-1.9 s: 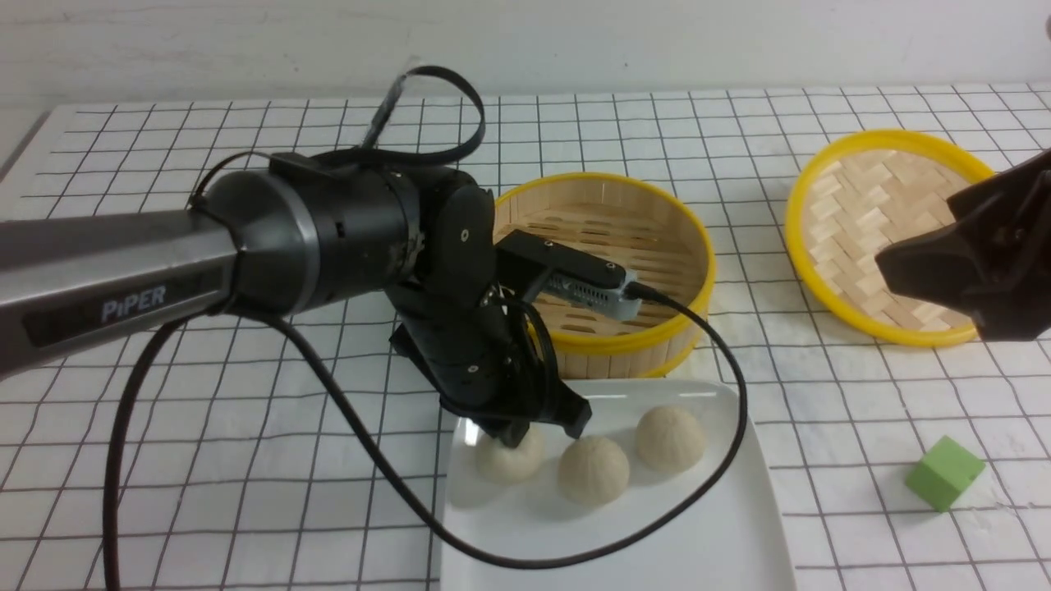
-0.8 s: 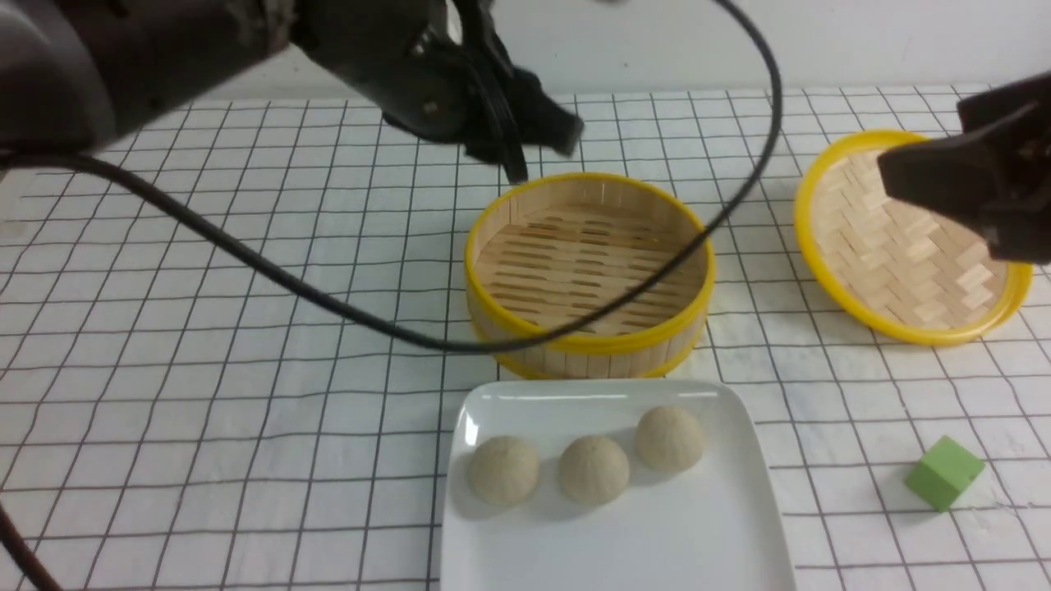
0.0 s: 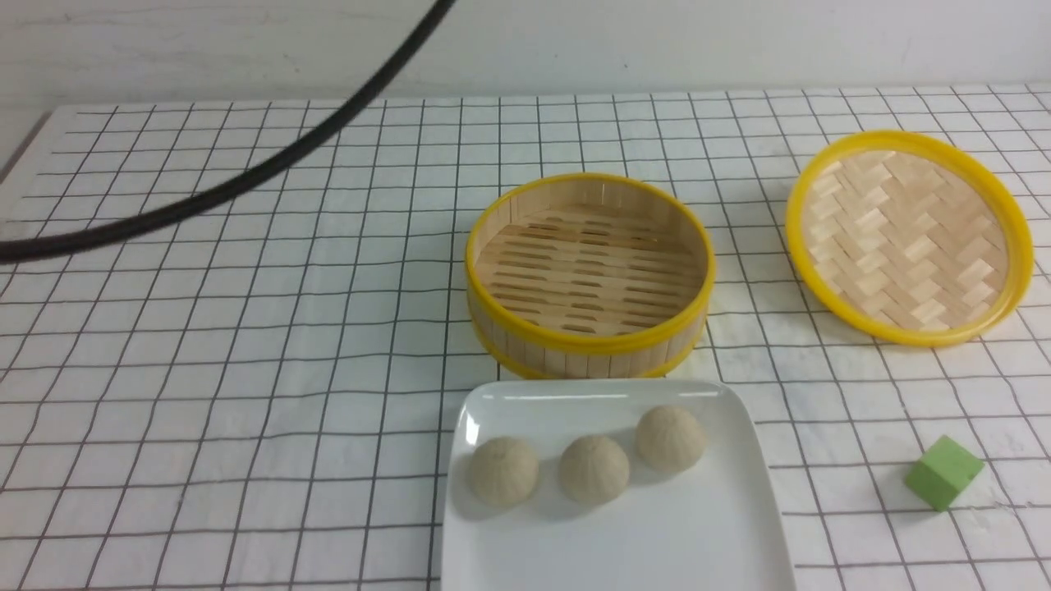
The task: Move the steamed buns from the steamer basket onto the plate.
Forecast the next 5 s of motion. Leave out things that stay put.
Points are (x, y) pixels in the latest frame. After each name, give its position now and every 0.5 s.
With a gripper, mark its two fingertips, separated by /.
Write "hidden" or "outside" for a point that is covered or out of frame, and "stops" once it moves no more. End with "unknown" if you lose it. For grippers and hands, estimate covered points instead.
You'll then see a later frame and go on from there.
robot's left gripper: outside outside outside outside outside outside outside outside outside (51, 510)/(89, 526) (30, 537)/(77, 540)

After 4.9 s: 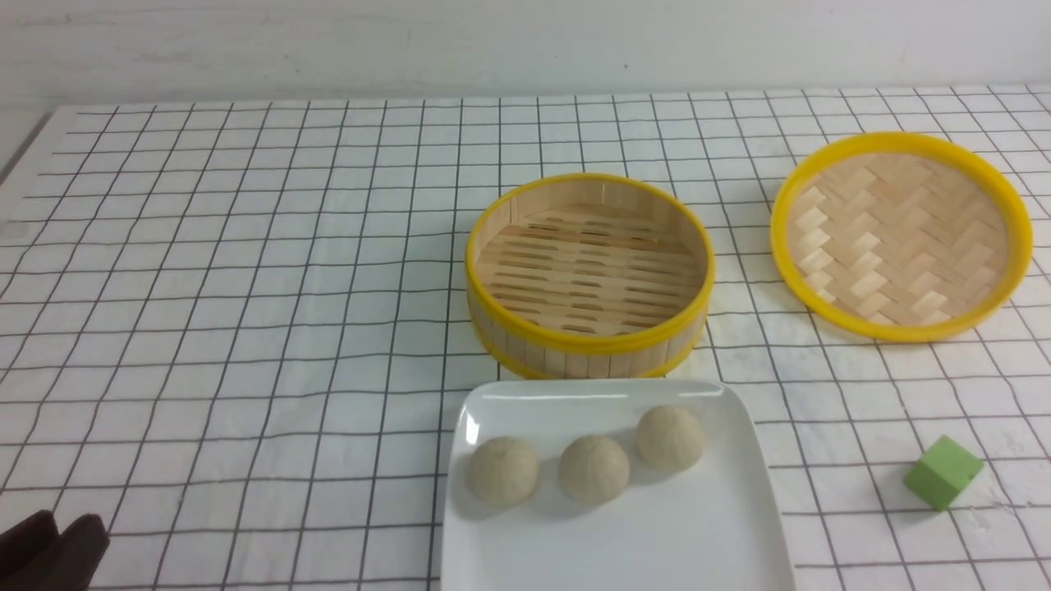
robot's left gripper: (48, 526)/(93, 532) outside/(38, 579) outside stops

